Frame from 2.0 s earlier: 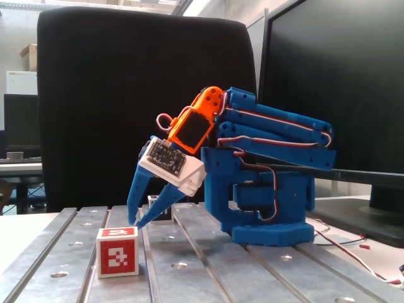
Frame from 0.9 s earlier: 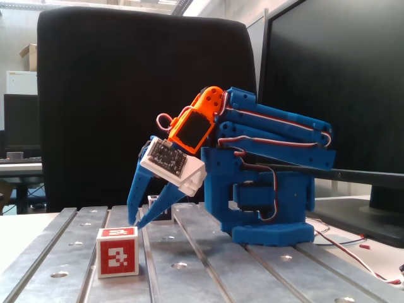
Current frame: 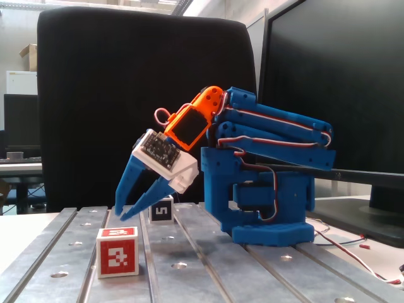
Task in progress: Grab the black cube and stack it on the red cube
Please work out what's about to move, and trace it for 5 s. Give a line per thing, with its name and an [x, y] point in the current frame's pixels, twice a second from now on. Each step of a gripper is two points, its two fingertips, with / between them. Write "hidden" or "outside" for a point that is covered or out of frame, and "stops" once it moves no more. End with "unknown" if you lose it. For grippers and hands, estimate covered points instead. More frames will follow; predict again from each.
gripper: [117, 216]/[117, 216] [114, 185]/[114, 185] [110, 171]/[109, 171] [123, 173]/[122, 173] [119, 175]/[119, 175] [131, 178]/[131, 178] [147, 186]/[147, 186] [167, 187]/[167, 187] [162, 190]/[162, 190] [158, 190]/[159, 192] [154, 190]/[155, 194]

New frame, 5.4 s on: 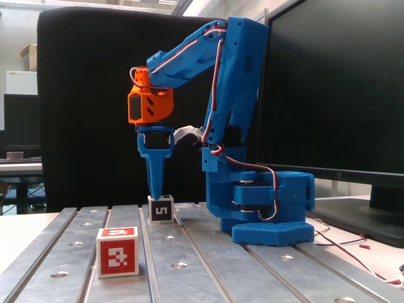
black cube with white markers: [161, 209] [161, 209] [161, 209] [159, 204] [156, 196] [153, 188] [142, 186] [129, 184] [117, 183] [124, 184] [120, 185]
gripper: [156, 197]/[156, 200] [160, 202]/[160, 206] [162, 211]/[163, 216] [164, 212]/[165, 216] [165, 212]/[166, 215] [159, 197]/[160, 199] [137, 186]/[135, 189] [126, 189]/[119, 192] [131, 188]/[119, 192] [141, 190]/[129, 194] [139, 192]/[122, 195]

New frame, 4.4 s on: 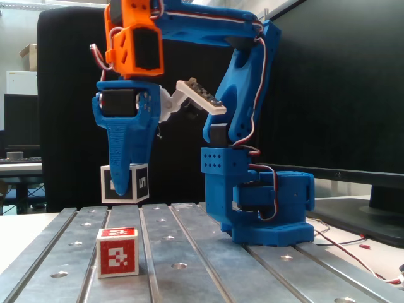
black cube with white markers: [125, 184] [121, 185] [116, 185] [125, 191] [133, 197] [122, 197] [118, 197] [118, 202] [118, 206] [120, 207] [122, 211]
gripper: [140, 189]/[129, 193] [139, 192]/[123, 195] [135, 194]/[113, 194] [138, 194]/[111, 195] [149, 205]/[121, 206] [140, 207]/[111, 208] [138, 207]/[108, 208] [137, 213]/[107, 213] [137, 217]/[107, 217] [139, 217]/[109, 218] [142, 221]/[112, 222]

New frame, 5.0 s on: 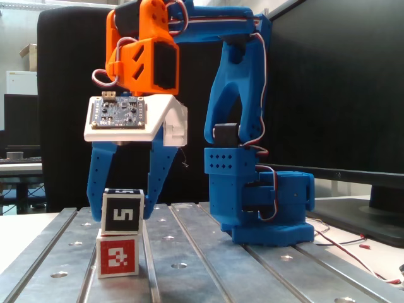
gripper: [142, 221]/[112, 222] [140, 223]/[110, 223] [139, 223]/[99, 223] [144, 220]/[90, 222] [132, 168]/[78, 168] [95, 168]/[51, 169] [86, 202]/[65, 201] [102, 203]/[93, 201] [111, 199]/[107, 197] [110, 191]/[110, 191] [117, 200]/[117, 200]

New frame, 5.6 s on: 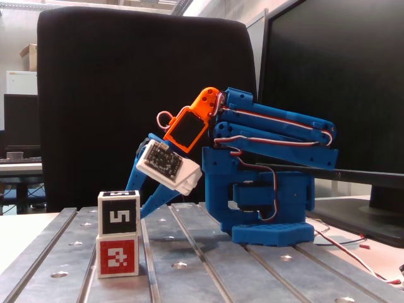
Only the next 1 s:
gripper: [127, 221]/[127, 221] [129, 223]/[128, 223] [134, 228]/[134, 228]

